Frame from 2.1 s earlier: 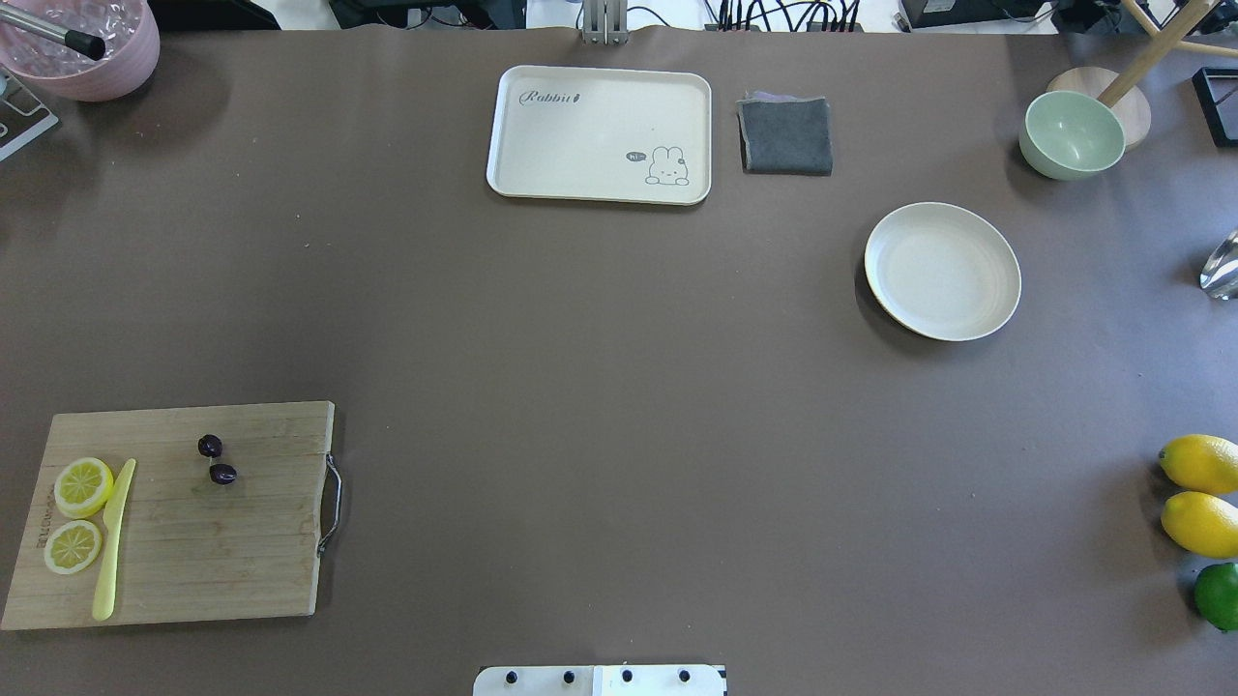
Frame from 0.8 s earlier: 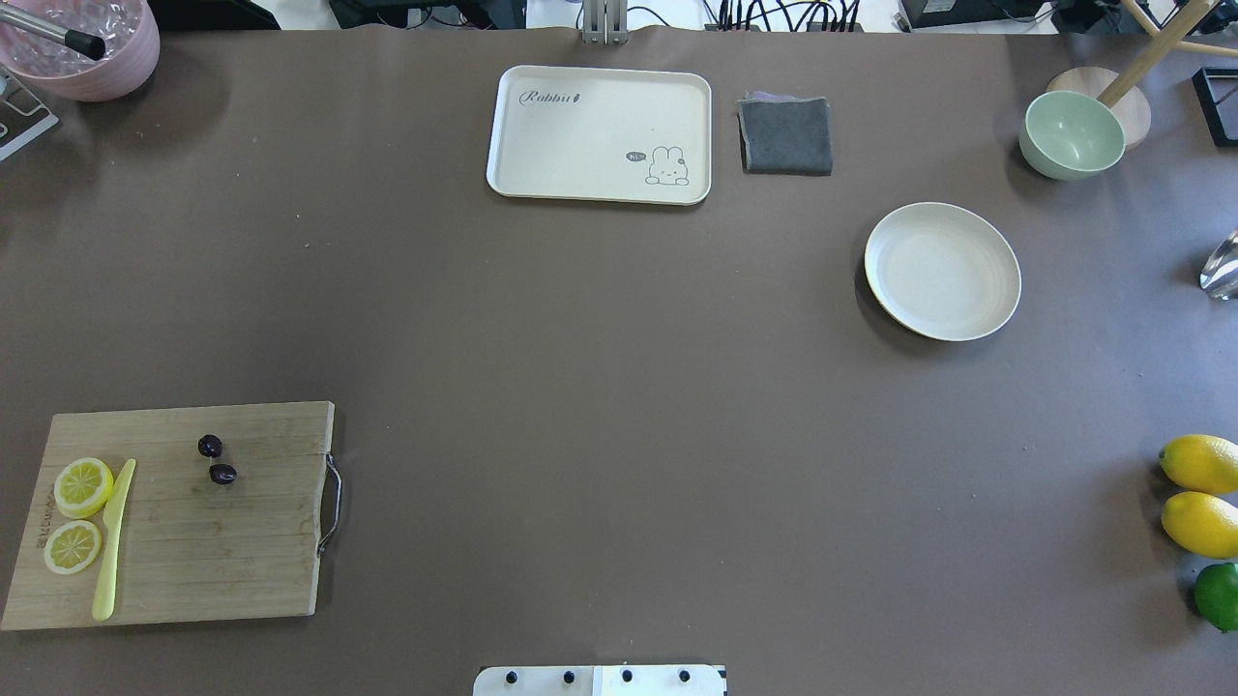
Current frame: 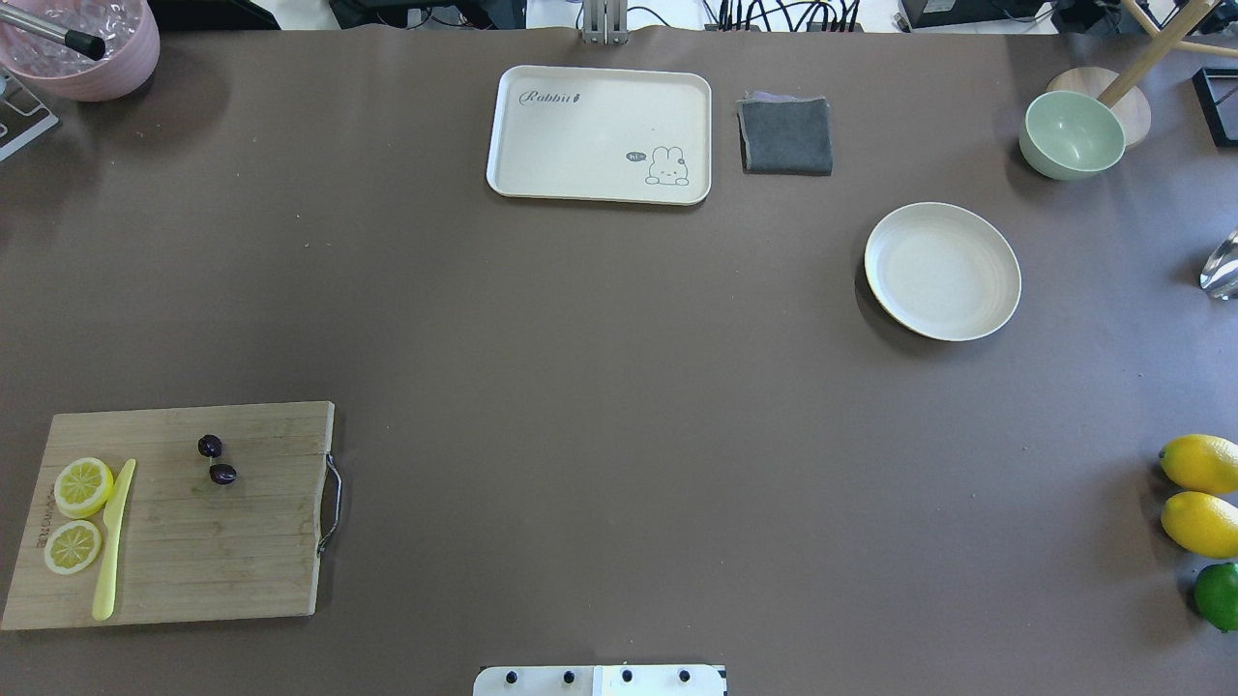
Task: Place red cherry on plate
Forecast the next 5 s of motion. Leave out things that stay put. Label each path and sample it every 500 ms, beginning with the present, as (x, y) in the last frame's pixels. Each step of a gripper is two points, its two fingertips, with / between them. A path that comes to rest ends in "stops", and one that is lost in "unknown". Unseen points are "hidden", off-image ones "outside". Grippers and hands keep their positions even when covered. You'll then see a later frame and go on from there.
round cream plate: (942, 271) (942, 271) (942, 271) (942, 271) (942, 271) (942, 271) (942, 274) (893, 255) (756, 273) (594, 353) (577, 370)
robot's right gripper: outside outside (1144, 258)/(1220, 264) (1025, 241)/(1093, 245) (1006, 255)/(1054, 260) (1004, 273)/(1042, 277) (1003, 286)/(1016, 287) (961, 258)/(964, 260) (810, 292)/(814, 294) (656, 395)/(659, 396) (630, 409)/(635, 411)

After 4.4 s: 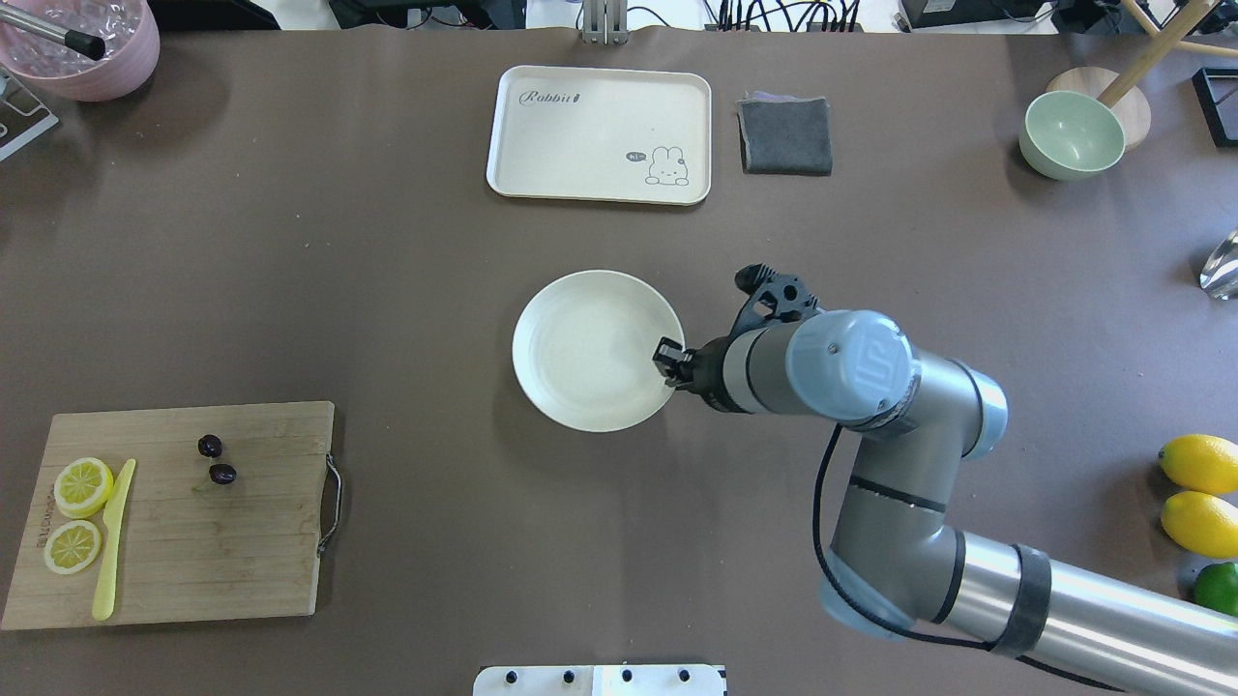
round cream plate: (598, 350) (580, 366) (563, 383) (555, 391) stops
pair of dark red cherries: (217, 460) (217, 460) (217, 460) (217, 460) (217, 460) (217, 460) (217, 460) (218, 457) (238, 443) (373, 396) (464, 377)
robot's left gripper: outside outside outside outside/(54, 330) (115, 403)/(178, 411) (179, 449)/(232, 458) (191, 461)/(237, 470) (211, 463)/(228, 466) (229, 453)/(236, 454) (357, 409)/(365, 410) (508, 365)/(515, 365)
robot's right gripper: (677, 375)/(680, 377) (627, 420)/(630, 421) (670, 311)/(714, 328) (822, 193)/(898, 213) (1061, 170)/(1140, 174) (1170, 191)/outside (1182, 198)/outside (1182, 200)/outside (1183, 201)/outside (1236, 222)/outside outside

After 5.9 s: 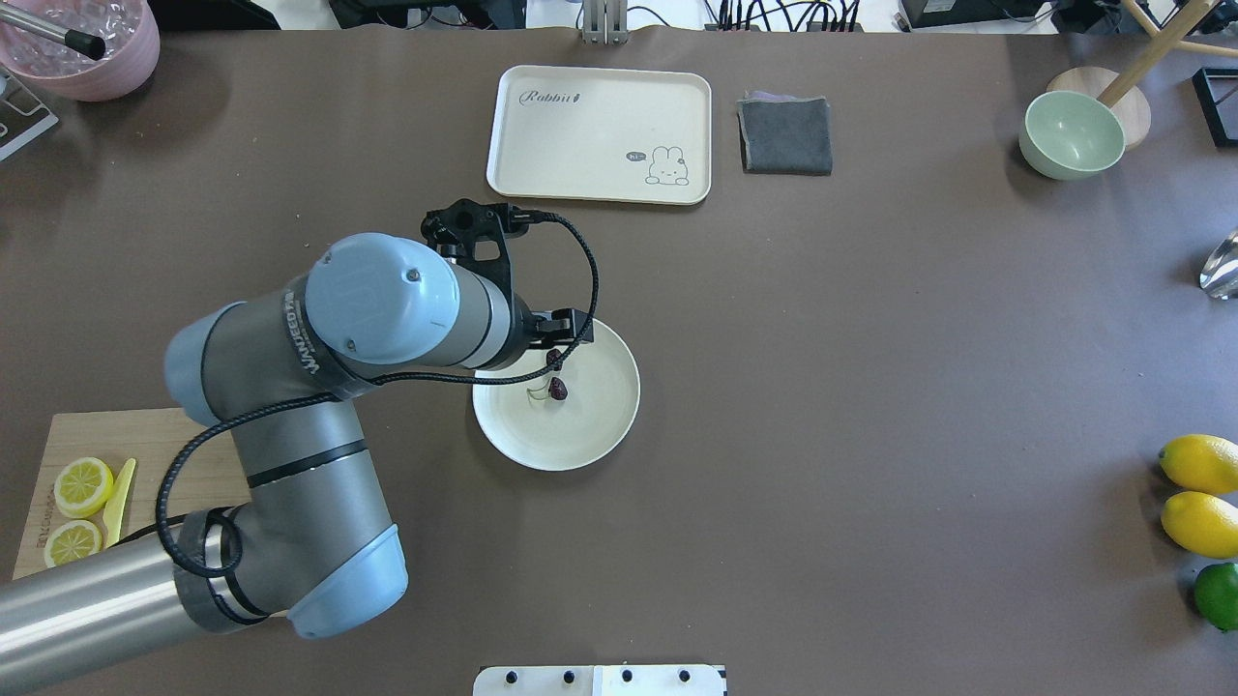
robot's left gripper: (489, 345)/(566, 339) (342, 246)/(431, 247) (1, 150)/(92, 176) outside outside outside outside stops

